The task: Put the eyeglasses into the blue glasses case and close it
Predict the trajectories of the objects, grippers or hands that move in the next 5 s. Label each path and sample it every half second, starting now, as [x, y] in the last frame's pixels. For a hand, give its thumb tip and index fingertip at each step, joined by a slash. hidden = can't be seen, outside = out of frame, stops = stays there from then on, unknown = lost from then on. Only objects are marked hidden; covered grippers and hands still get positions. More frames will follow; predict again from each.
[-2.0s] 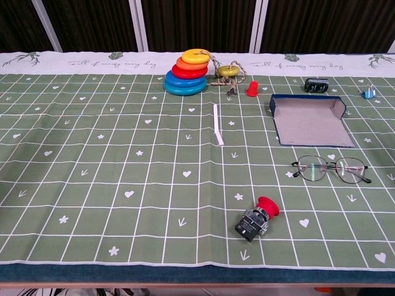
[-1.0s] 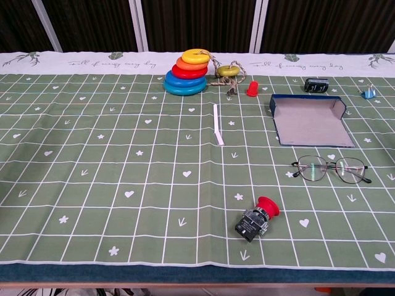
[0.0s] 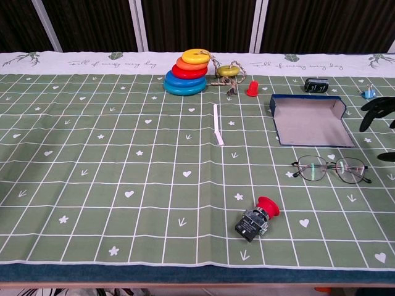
thin-framed eyeglasses: [331, 169] [331, 169] [331, 169] [331, 169] [333, 167] [332, 165] [329, 151] [328, 118] [321, 109] [320, 112] [312, 110]
black and silver robot hand: [378, 157]/[362, 130] [339, 163]/[335, 147] [334, 164]/[333, 155] [333, 166]/[335, 160] [330, 163]/[334, 160] [329, 161]/[332, 157] [327, 147]/[331, 143] [326, 113]/[329, 110] [317, 104]/[321, 102] [316, 109]/[319, 106] [308, 105]/[311, 104]

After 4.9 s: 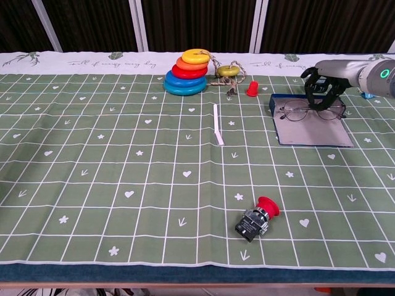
thin-framed eyeglasses: [313, 110] [307, 109] [307, 115] [307, 115] [307, 115] [307, 115] [307, 115] [308, 114] [309, 111] [308, 108] [308, 107]
black and silver robot hand: [309, 105]/[312, 104] [304, 105]/[306, 104] [305, 110]/[305, 105] [305, 103]/[296, 83] [315, 110]/[299, 83] [327, 129]/[308, 109] [325, 133]/[306, 115] [325, 130]/[308, 113] [324, 125]/[308, 109] [323, 123]/[308, 105] [324, 133]/[306, 98]

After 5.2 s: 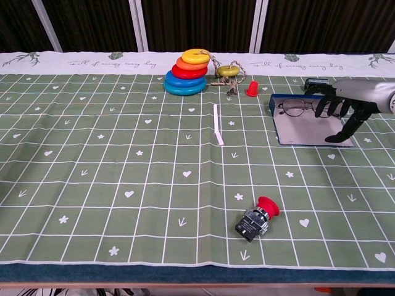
blue glasses case: [310, 120] [310, 120] [310, 120] [310, 120] [310, 120] [310, 120] [310, 119] [311, 114] [311, 108] stops
black and silver robot hand: [325, 140]/[305, 94] [329, 144]/[309, 101] [321, 147]/[303, 104] [321, 148]/[304, 107] [320, 147]/[305, 109] [320, 146]/[306, 112] [320, 144]/[307, 116] [321, 137]/[308, 117] [324, 128]/[307, 112] [322, 123]/[306, 108] [316, 122]/[307, 110]

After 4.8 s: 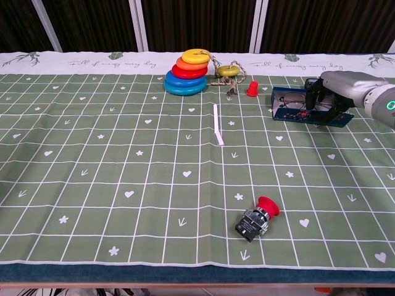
blue glasses case: [311, 107] [311, 107] [309, 110] [307, 114] [301, 112] [298, 109] [299, 108] [298, 111] stops
black and silver robot hand: [317, 122]/[307, 109] [315, 122]/[307, 110] [314, 118]/[306, 108] [308, 111]/[307, 104] [299, 102]/[297, 96] [297, 97]/[294, 91] [297, 96]/[296, 91] [297, 99]/[291, 94] [300, 102]/[289, 85] [306, 119]/[291, 95] [304, 118]/[294, 100]

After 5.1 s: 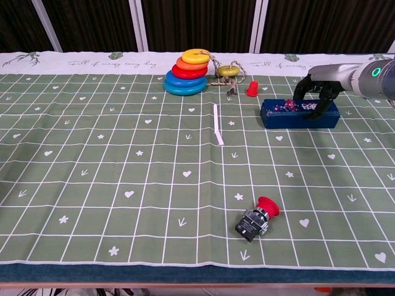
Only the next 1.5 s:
black and silver robot hand: [303, 117]/[295, 101] [309, 119]/[292, 88] [354, 116]/[334, 62] outside

